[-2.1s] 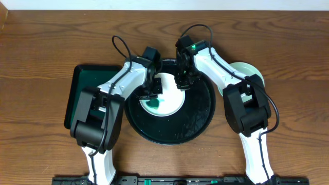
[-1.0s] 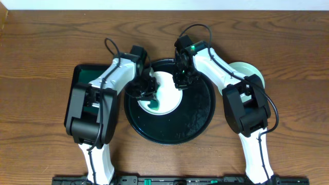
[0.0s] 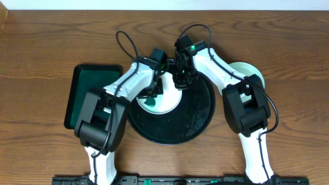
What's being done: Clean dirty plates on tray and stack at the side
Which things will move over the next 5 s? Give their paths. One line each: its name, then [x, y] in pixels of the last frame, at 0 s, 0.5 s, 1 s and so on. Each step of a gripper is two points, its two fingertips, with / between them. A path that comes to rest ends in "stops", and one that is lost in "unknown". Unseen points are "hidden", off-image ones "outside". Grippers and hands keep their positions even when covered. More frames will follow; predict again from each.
white plate: [159, 92] [159, 92] [159, 92] [158, 92] [158, 92] [158, 92] [158, 91] [175, 83] [184, 79] [180, 85] [187, 85]
green sponge: [151, 97] [151, 95] [151, 94] [151, 92] [144, 86] [138, 81] [132, 75] [119, 72] [116, 71] stops
robot's left gripper: [149, 96]/[151, 96] [150, 92]/[151, 91] [157, 95]/[159, 95] [148, 91]/[149, 90] [154, 97]/[155, 97] [155, 85]/[156, 85] [130, 72]/[132, 71] [114, 66]/[116, 65] stops
robot's right gripper: [180, 89]/[180, 89] [180, 89]/[180, 89] [180, 89]/[180, 89] [180, 89]/[180, 89] [180, 89]/[180, 89] [180, 89]/[180, 89] [180, 89]/[180, 89] [193, 73]/[193, 73] [199, 69]/[199, 69] [201, 72]/[201, 72] [195, 78]/[195, 78]

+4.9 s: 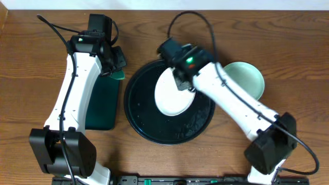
white plate: [175, 91] [232, 61] [241, 81] stops
green sponge: [116, 71] [116, 71] [116, 71] [110, 79] [97, 89] [96, 96] stops
robot's left gripper: [114, 66]/[116, 65] [114, 66]/[116, 65] [114, 66]/[116, 65] [109, 74]/[110, 74] [94, 85]/[96, 85] [86, 87]/[102, 85] [79, 67]/[100, 62] stops
robot's right gripper: [194, 77]/[194, 77] [259, 62]/[259, 62] [264, 85]/[266, 86] [259, 62]/[274, 67] [236, 60]/[251, 62] [234, 60]/[251, 61] [238, 53]/[265, 54] [255, 51]/[291, 50] [247, 60]/[281, 55] [238, 99]/[269, 93] [235, 107]/[265, 101]

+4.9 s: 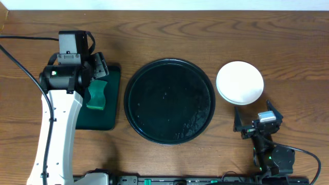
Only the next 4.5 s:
robot's left gripper: [79, 67]/[100, 62] [79, 67]/[100, 62] [79, 67]/[100, 62] [75, 63]/[96, 57] [67, 82]/[90, 77] [76, 101]/[98, 97] [82, 107]/[103, 103] stops

